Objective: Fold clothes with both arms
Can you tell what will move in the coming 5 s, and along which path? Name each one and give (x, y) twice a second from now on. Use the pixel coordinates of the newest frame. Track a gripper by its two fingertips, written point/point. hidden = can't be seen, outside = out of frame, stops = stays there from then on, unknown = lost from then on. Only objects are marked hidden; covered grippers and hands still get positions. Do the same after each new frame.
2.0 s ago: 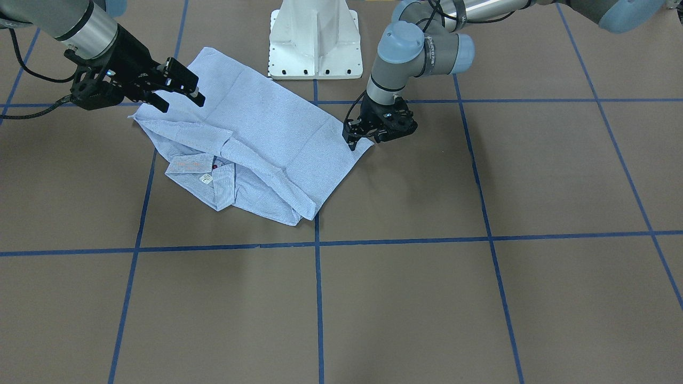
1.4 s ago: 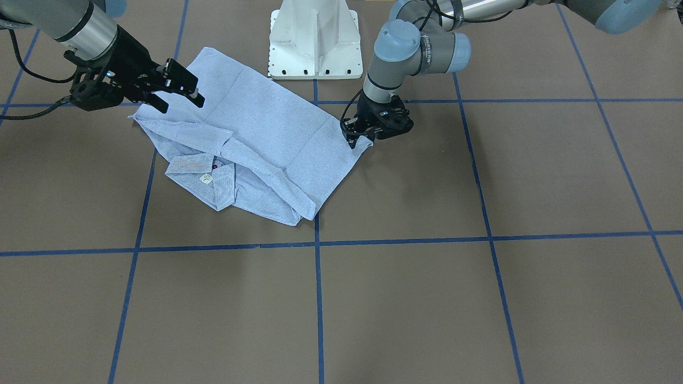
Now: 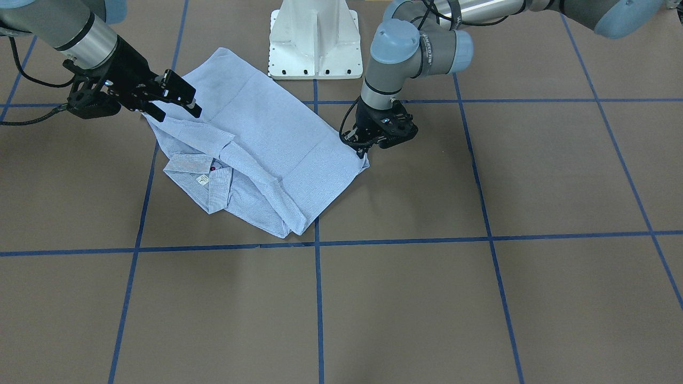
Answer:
light blue shirt: (255, 145) (268, 165) (280, 185) (289, 204) (294, 221) (299, 229) (303, 234) stops
robot's left gripper: (360, 156)/(360, 157) (374, 194)/(374, 194) (377, 236)/(377, 237) (372, 276)/(372, 276) (368, 299)/(368, 299) (371, 310)/(367, 310) (382, 304)/(350, 306) (412, 271)/(373, 273) (441, 233)/(404, 232) (444, 227)/(409, 225) (440, 224)/(405, 222)
robot's right gripper: (199, 115)/(166, 119) (198, 119)/(164, 124) (197, 126)/(163, 130) (200, 130)/(165, 134) (200, 131)/(166, 135) (201, 132)/(166, 136) (202, 135)/(166, 141) (234, 150)/(196, 160) (258, 179)/(218, 190) (285, 200)/(244, 209) (293, 208)/(255, 217)

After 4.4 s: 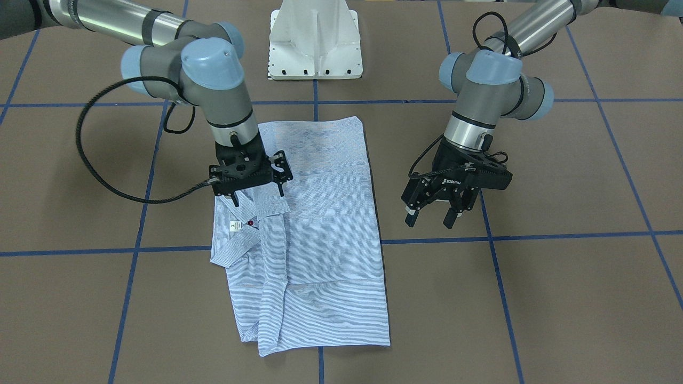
robot's left gripper: (445, 227)/(410, 226) (440, 225)/(406, 223) (432, 221)/(398, 219) (424, 216)/(392, 215) (421, 214)/(388, 213) (419, 213)/(387, 212) (416, 210)/(383, 209) (411, 204)/(378, 201) (410, 202)/(377, 197) (406, 197)/(372, 191) (405, 194)/(371, 187)
robot's right gripper: (280, 196)/(239, 205) (293, 208)/(254, 217) (292, 208)/(255, 217) (286, 209)/(249, 218) (276, 211)/(238, 220) (255, 209)/(216, 217) (235, 212)/(195, 219) (217, 212)/(176, 220) (231, 211)/(190, 222) (252, 223)/(213, 238) (261, 247)/(223, 261)

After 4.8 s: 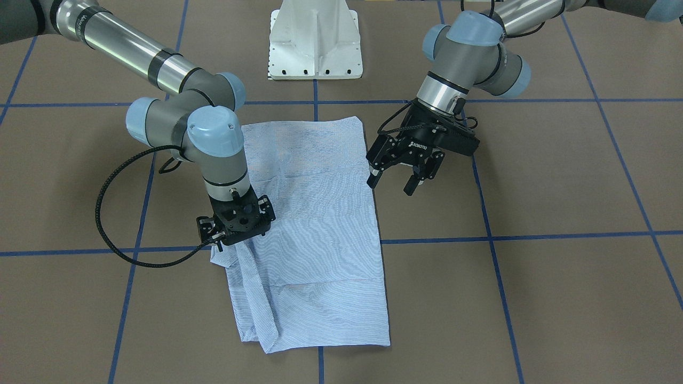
robot's left gripper: (405, 194)/(371, 187) (404, 193)/(370, 186) (402, 192)/(368, 184) (399, 188)/(365, 180) (380, 163)/(349, 159) (372, 137)/(344, 136) (372, 130)/(346, 131) (362, 122)/(341, 123) (358, 121)/(342, 122) (361, 123)/(345, 124) (362, 125)/(346, 126)
robot's right gripper: (262, 239)/(224, 254) (245, 261)/(205, 276) (208, 276)/(165, 291) (205, 274)/(161, 291) (206, 233)/(163, 249) (201, 189)/(157, 201) (213, 168)/(171, 178) stops

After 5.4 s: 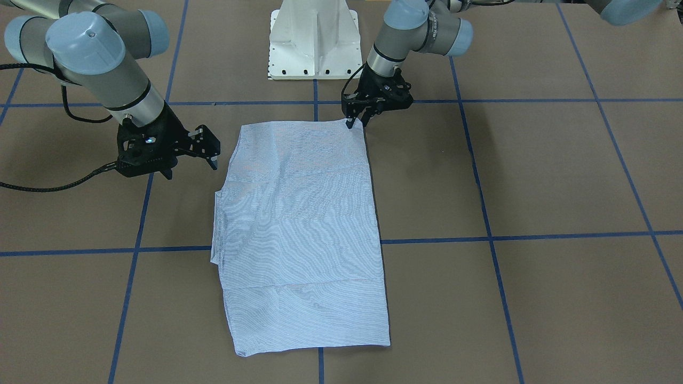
robot's right gripper: (214, 168)/(173, 177) (215, 168)/(173, 178) (216, 167)/(175, 175) (237, 156)/(199, 156) (265, 142)/(232, 135) (277, 131)/(246, 121) (274, 136)/(244, 124) (274, 141)/(244, 129) (273, 139)/(244, 126) stops

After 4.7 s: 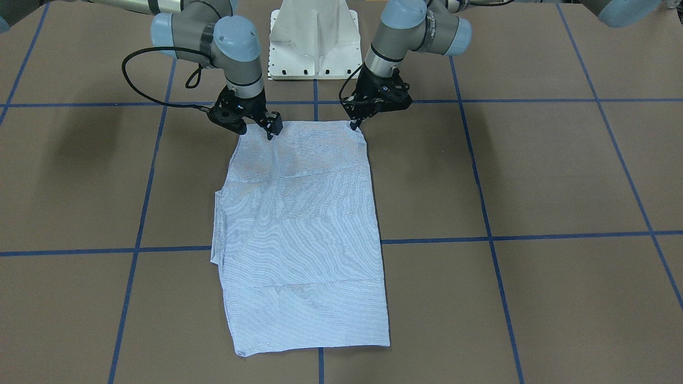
light blue shirt: (300, 235) (300, 235) (300, 235) (300, 234) (299, 233) (299, 233) (301, 219) (303, 201) (300, 167) (303, 128) (306, 90)
robot's left gripper: (353, 129)/(352, 129) (353, 129)/(352, 129) (353, 129)/(353, 129) (354, 130)/(353, 130) (354, 131)/(354, 131) (353, 130)/(353, 130) (350, 116)/(349, 116) (348, 89)/(347, 89) (346, 56)/(346, 56) (357, 12)/(357, 12) outside
robot's right gripper: (270, 138)/(240, 125) (269, 139)/(240, 126) (268, 139)/(241, 126) (266, 137)/(245, 128) (260, 134)/(256, 132) (260, 132)/(259, 132) (261, 128)/(260, 127) (262, 105)/(261, 105) (265, 63)/(264, 62) (261, 25)/(260, 25) outside

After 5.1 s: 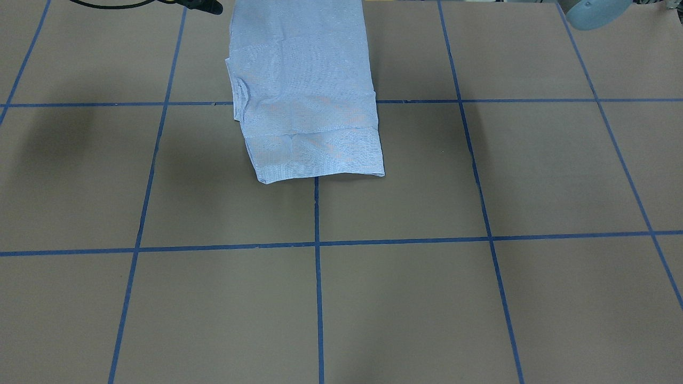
light blue shirt: (306, 80) (310, 80) (314, 97) (316, 113) (317, 122) (318, 125) (319, 128) (319, 131) (319, 133) stops
robot's left gripper: outside outside (354, 17)/(353, 18) (364, 50)/(363, 50) (362, 86)/(362, 86) (367, 114)/(367, 114) (372, 134)/(372, 134) (374, 148)/(374, 148) (381, 155)/(378, 156) (400, 153)/(373, 164) (407, 137)/(375, 147)
robot's right gripper: outside (257, 13)/(256, 12) (267, 49)/(266, 48) (270, 83)/(269, 83) (275, 100)/(274, 99) (280, 122)/(279, 122) (277, 143)/(276, 142) (282, 149)/(281, 148) (282, 159)/(271, 153) (279, 177)/(250, 158) (287, 162)/(255, 147)

